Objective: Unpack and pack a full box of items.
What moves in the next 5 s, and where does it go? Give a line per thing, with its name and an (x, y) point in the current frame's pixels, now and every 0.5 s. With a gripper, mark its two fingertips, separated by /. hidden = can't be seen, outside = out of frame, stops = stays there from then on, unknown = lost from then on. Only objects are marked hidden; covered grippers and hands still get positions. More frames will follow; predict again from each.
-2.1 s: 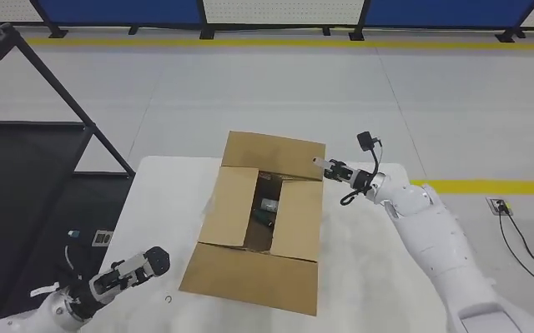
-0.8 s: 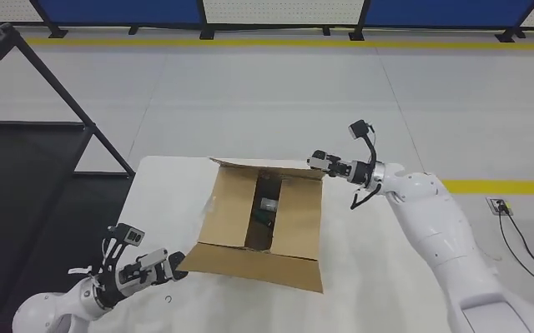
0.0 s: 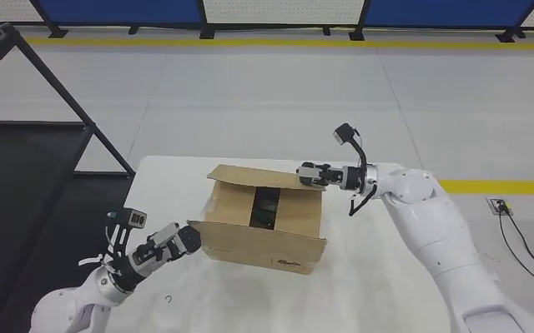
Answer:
robot's left gripper: (198, 234)/(173, 225) (206, 213)/(184, 195) (210, 203)/(193, 185) (215, 197)/(200, 177) (186, 179)/(150, 160) (138, 221)/(104, 196) (158, 229)/(133, 201) (189, 227)/(166, 195) (195, 226)/(173, 192) (199, 222)/(175, 188) (195, 212)/(167, 181)
robot's right gripper: (299, 172)/(301, 172) (300, 168)/(301, 180) (308, 169)/(298, 196) (299, 177)/(295, 204) (297, 181)/(296, 204) (294, 190)/(293, 207) (293, 193)/(292, 210) (291, 201)/(291, 216) (290, 202)/(290, 214) (295, 182)/(292, 198) (295, 180)/(291, 196)

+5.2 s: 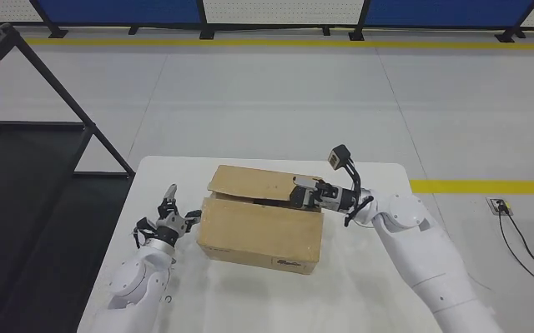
clear tape strip: (204, 204) (203, 203) (203, 202) (205, 204) (203, 202) (201, 200) (204, 203) (205, 204) (204, 204) (199, 203) (191, 198)
robot's left gripper: (199, 213)/(171, 184) (208, 218)/(179, 186) (191, 206)/(153, 182) (197, 224)/(165, 194) (207, 214)/(177, 183) (189, 199)/(152, 174) (181, 219)/(150, 190) (194, 225)/(167, 194) (205, 223)/(179, 191) (198, 207)/(166, 180) (184, 194)/(143, 173)

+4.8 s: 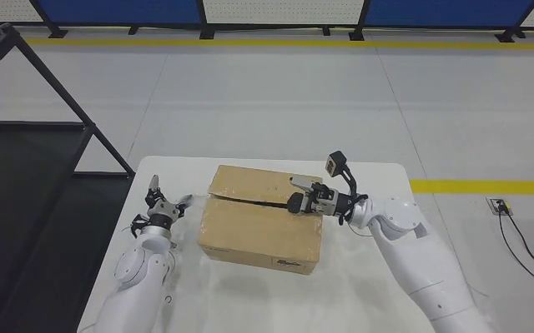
clear tape strip: (194, 201) (187, 194) (183, 189) (182, 185) (189, 181) (204, 180) (216, 183) (217, 184) (219, 186) (224, 190) (230, 193)
robot's left gripper: (190, 199)/(152, 175) (177, 189)/(133, 170) (169, 182)/(121, 166) (166, 174)/(113, 160) (177, 168)/(127, 153) (206, 170)/(171, 151) (230, 178)/(208, 158) (224, 175)/(199, 155) (224, 175)/(199, 155) (229, 178)/(207, 158) (243, 185)/(229, 164)
robot's right gripper: (293, 178)/(289, 203) (292, 175)/(290, 200) (292, 176)/(289, 201) (292, 176)/(290, 201) (292, 176)/(290, 201) (294, 175)/(292, 200) (296, 174)/(293, 199) (304, 169)/(294, 192) (297, 178)/(294, 205) (297, 183)/(296, 209) (296, 183)/(296, 209)

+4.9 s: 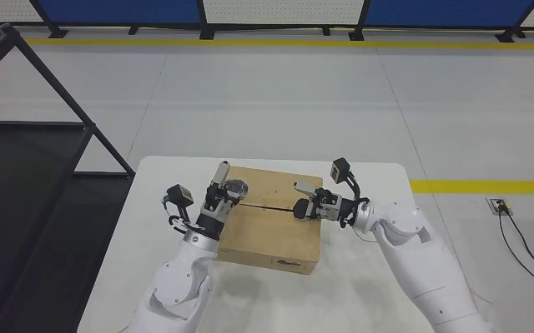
clear tape strip: (229, 192) (237, 196) (245, 199) (248, 199) stops
robot's left gripper: (239, 183)/(223, 162) (256, 189)/(248, 167) (261, 190)/(253, 169) (216, 179)/(187, 161) (196, 192)/(164, 174) (207, 199)/(188, 174) (221, 191)/(203, 165) stops
robot's right gripper: (297, 183)/(296, 209) (296, 183)/(296, 209) (296, 183)/(296, 209) (298, 179)/(299, 203) (294, 174)/(300, 201) (291, 174)/(298, 200) (291, 176)/(297, 202) (290, 176)/(297, 202) (286, 175)/(295, 200) (284, 191)/(285, 192) (283, 195)/(283, 195)

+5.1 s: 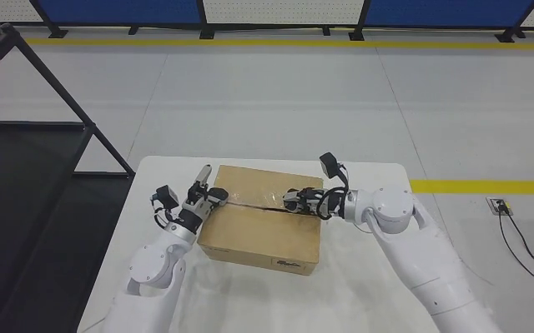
robot's left gripper: (222, 192)/(207, 165) (222, 193)/(208, 165) (222, 192)/(207, 165) (223, 193)/(208, 165) (224, 193)/(209, 165) (223, 193)/(208, 166) (224, 193)/(208, 166) (224, 193)/(209, 165) (223, 192)/(207, 165) (222, 192)/(206, 165) (207, 189)/(184, 163)
robot's right gripper: (282, 196)/(282, 197) (282, 200)/(282, 200) (286, 204)/(286, 204) (288, 206)/(289, 206) (291, 208)/(291, 209) (287, 208)/(293, 213) (289, 200)/(300, 209) (278, 199)/(278, 199) (267, 207)/(267, 207) (276, 205)/(276, 205) (268, 209)/(268, 209)

